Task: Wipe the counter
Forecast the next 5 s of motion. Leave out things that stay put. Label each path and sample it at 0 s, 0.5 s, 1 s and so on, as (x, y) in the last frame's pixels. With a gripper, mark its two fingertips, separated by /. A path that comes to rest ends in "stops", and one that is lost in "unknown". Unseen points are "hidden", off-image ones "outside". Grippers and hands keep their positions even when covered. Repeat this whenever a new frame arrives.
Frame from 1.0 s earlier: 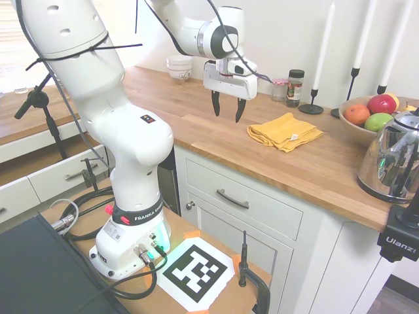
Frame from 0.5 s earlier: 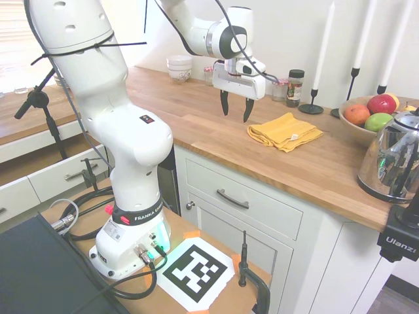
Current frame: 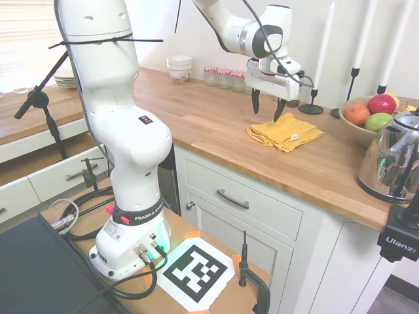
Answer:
yellow cloth: (285, 132) (285, 132) (285, 132) (285, 132) (285, 132) (285, 133) (285, 133) (274, 128) (249, 120) (219, 115) (211, 114)
gripper: (274, 119)/(258, 111) (294, 124)/(276, 115) (298, 134)/(281, 124) (296, 139)/(280, 129) (294, 137)/(281, 129) (290, 134)/(284, 130) (287, 132)/(286, 131) (278, 128)/(277, 127) (251, 118)/(250, 118) (221, 113)/(221, 112) (211, 112)/(210, 111)

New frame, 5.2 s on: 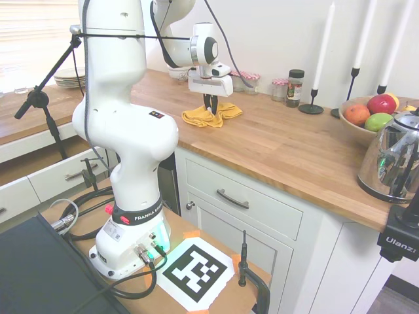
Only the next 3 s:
yellow cloth: (211, 114) (240, 119) (275, 128) (295, 133) stops
gripper: (215, 112)/(214, 112) (240, 117)/(239, 117) (276, 126)/(275, 125) (297, 133)/(295, 132) (296, 132)/(294, 131) (304, 132)/(293, 127) (309, 132)/(292, 123)

